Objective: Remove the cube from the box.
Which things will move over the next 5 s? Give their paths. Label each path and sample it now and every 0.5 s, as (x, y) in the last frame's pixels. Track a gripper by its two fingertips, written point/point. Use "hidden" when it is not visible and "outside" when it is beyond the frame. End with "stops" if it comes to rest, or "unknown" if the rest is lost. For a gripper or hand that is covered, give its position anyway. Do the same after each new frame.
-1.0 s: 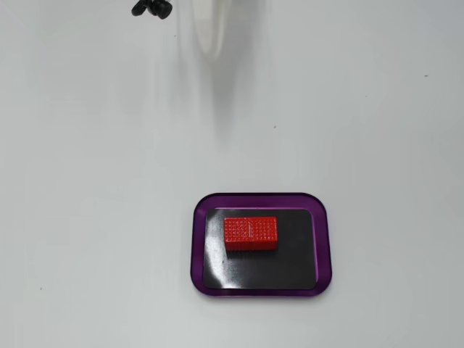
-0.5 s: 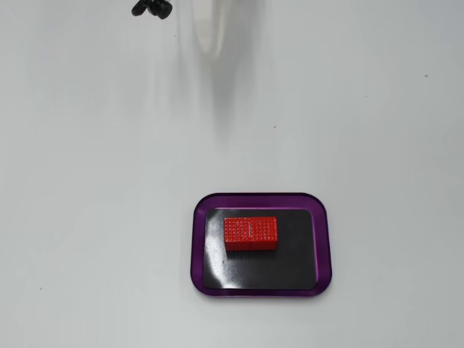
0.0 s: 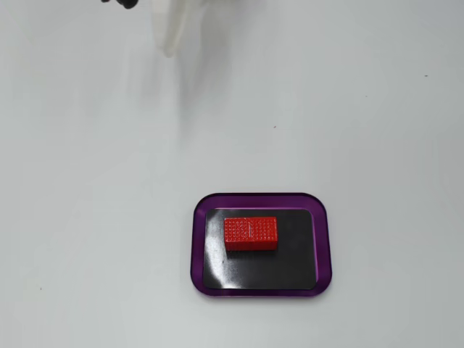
red block: (251, 233) (251, 233) (251, 233) (251, 233) (254, 230) (254, 208) (250, 158) (248, 134) (247, 138) (246, 142) (246, 142)
white robot gripper: (169, 57)/(162, 48) (197, 62)/(196, 51) (228, 213)/(227, 173) (230, 254)/(231, 212) (232, 245)/(233, 214) (233, 222)/(233, 195) (229, 171)/(229, 148) (229, 145)/(229, 124) (229, 144)/(229, 121) (223, 95)/(223, 73) (218, 20)/(217, 10)

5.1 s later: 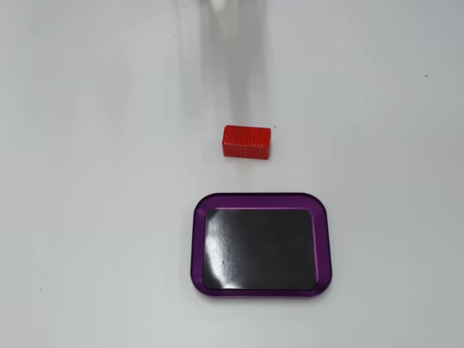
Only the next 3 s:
white robot gripper: (218, 11)/(217, 3) (214, 58)/(199, 41) (165, 60)/(154, 52) stops

